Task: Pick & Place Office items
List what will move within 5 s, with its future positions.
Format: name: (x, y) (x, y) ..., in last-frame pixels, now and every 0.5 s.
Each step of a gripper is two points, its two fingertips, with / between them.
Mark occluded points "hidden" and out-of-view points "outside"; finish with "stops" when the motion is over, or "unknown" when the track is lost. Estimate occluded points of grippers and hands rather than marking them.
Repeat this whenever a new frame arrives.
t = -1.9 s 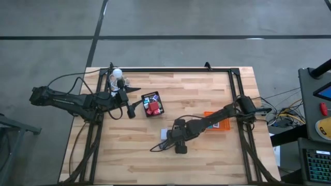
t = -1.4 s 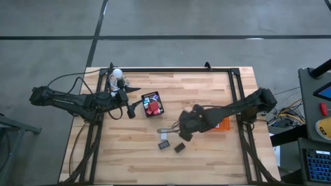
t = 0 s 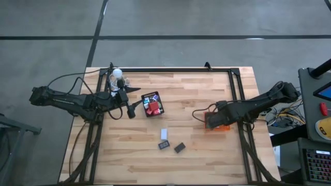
robot's right gripper: (216, 118)/(221, 117) (217, 122)/(222, 122) (217, 122)/(222, 123) (215, 122)/(223, 123) (210, 117)/(218, 116) (190, 120)/(193, 114) (186, 135)/(186, 126) (184, 145)/(183, 137) (179, 153)/(177, 144) (180, 154)/(178, 146) (182, 153)/(180, 145)

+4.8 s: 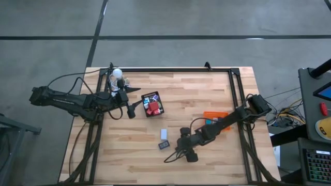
robot's right gripper: (181, 154)/(179, 145) (182, 152)/(181, 144) (182, 151)/(181, 145) (184, 150)/(183, 145) (189, 134)/(190, 129) (213, 114)/(218, 114) (217, 118)/(222, 119) (215, 120)/(220, 121) (214, 120)/(221, 122) (210, 118)/(217, 119) (191, 117)/(196, 115)

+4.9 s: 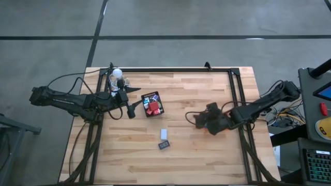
white rectangular eraser: (164, 134) (164, 134) (164, 134) (164, 134) (164, 134) (164, 134) (164, 134) (164, 134) (164, 134) (172, 134) (176, 134)
robot's right gripper: (194, 116)/(200, 114) (176, 119)/(181, 118) (163, 129)/(170, 127) (160, 132)/(168, 130) (161, 135)/(169, 133) (160, 135)/(168, 134) (161, 135)/(167, 133) (156, 133)/(162, 131) (157, 135)/(164, 133) (166, 134)/(173, 132) (176, 136)/(183, 134)

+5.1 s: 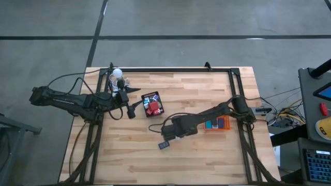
white rectangular eraser: (177, 134) (177, 134) (177, 135) (178, 135) (178, 135) (179, 134) hidden hidden (208, 123) stops
robot's right gripper: (175, 136)/(182, 134) (173, 134)/(181, 133) (174, 135)/(181, 134) (174, 135)/(181, 134) (176, 135)/(181, 134) (178, 133)/(183, 132) (190, 120)/(196, 120) (207, 118)/(213, 119) (210, 120)/(215, 121) stops

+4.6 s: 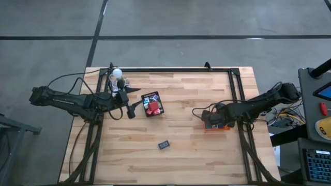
robot's right gripper: (210, 121)/(216, 122) (208, 120)/(215, 122) (207, 117)/(214, 118) (206, 116)/(213, 116) (206, 116)/(213, 116) (201, 115)/(208, 115) (197, 114)/(204, 114) stops

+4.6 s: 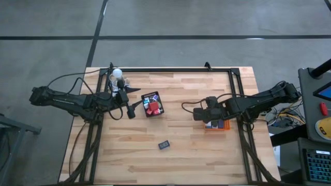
robot's right gripper: (197, 114)/(204, 114) (197, 114)/(203, 114) (195, 115)/(201, 114) (193, 115)/(199, 114) (191, 114)/(198, 113) (189, 114)/(196, 113) (186, 114)/(192, 112) (181, 114)/(187, 110) (182, 115)/(187, 110) (183, 109)/(188, 103) (179, 109)/(183, 103)

